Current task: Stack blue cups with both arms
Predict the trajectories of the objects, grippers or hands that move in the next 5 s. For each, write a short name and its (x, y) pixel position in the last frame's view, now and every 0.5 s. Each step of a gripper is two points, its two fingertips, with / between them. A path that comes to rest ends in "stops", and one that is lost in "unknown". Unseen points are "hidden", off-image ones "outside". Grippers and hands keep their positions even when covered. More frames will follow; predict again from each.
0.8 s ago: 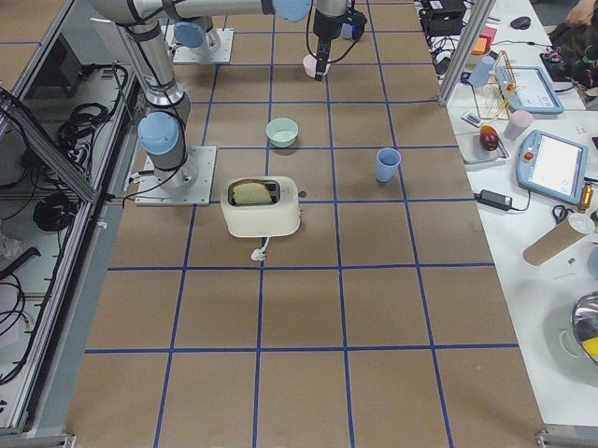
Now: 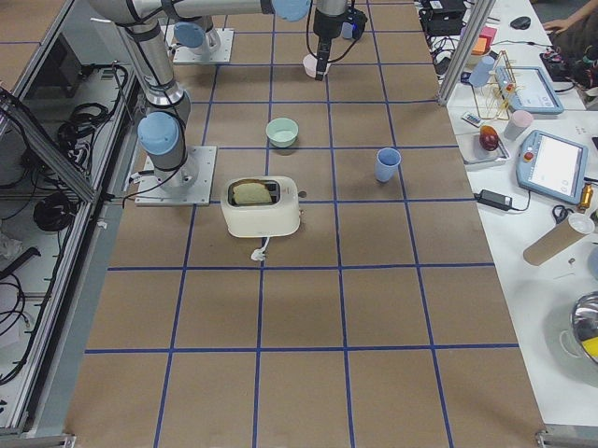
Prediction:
blue cup: (388, 164) (388, 164) (388, 164) (388, 164) (388, 164) (388, 164) (388, 164) (386, 165) (385, 165) (379, 164) (374, 152)
blue cup: (349, 23) (349, 23) hidden hidden (349, 23) (349, 23) (350, 23) (352, 22) (355, 21) (362, 32) (340, 69)
right gripper: (320, 80)/(320, 75) (324, 82)/(324, 76) (338, 99)/(338, 93) (361, 130)/(360, 123) (384, 162)/(383, 155) (386, 172)/(385, 164) (388, 182)/(387, 173) (386, 181)/(385, 173) (385, 180)/(384, 173) (381, 174)/(381, 167) (377, 161)/(377, 154)
left gripper: outside outside outside outside outside outside (358, 24)/(357, 20) (358, 23)/(357, 19) (358, 23)/(357, 18) (364, 32)/(363, 27) (343, 65)/(342, 60)

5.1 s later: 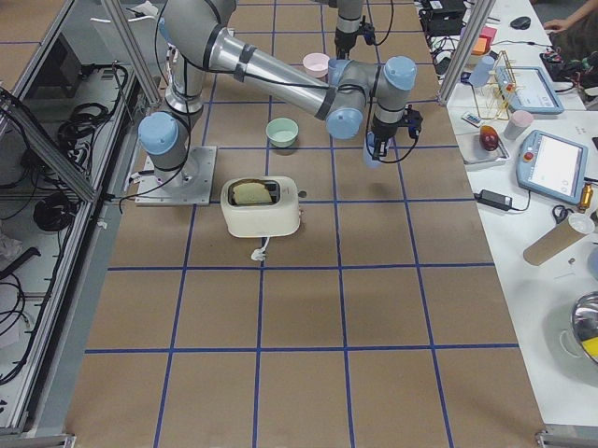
blue cup: (374, 150) (371, 146) (364, 125) (354, 96) (346, 84) (337, 73) (332, 68) (332, 75) (333, 81) stops
blue cup: (337, 74) hidden hidden (333, 91) stops
right gripper: (377, 159)/(377, 152) (374, 155)/(374, 148) (366, 133)/(366, 127) (354, 102)/(355, 97) (345, 90)/(347, 85) (335, 78)/(338, 73) (329, 72)/(333, 67) (332, 74)/(335, 69) (338, 75)/(339, 70) (346, 81)/(346, 75) (342, 84)/(342, 78)
left gripper: (340, 70)/(339, 64) (336, 83)/(336, 77) outside outside outside outside outside outside outside outside outside

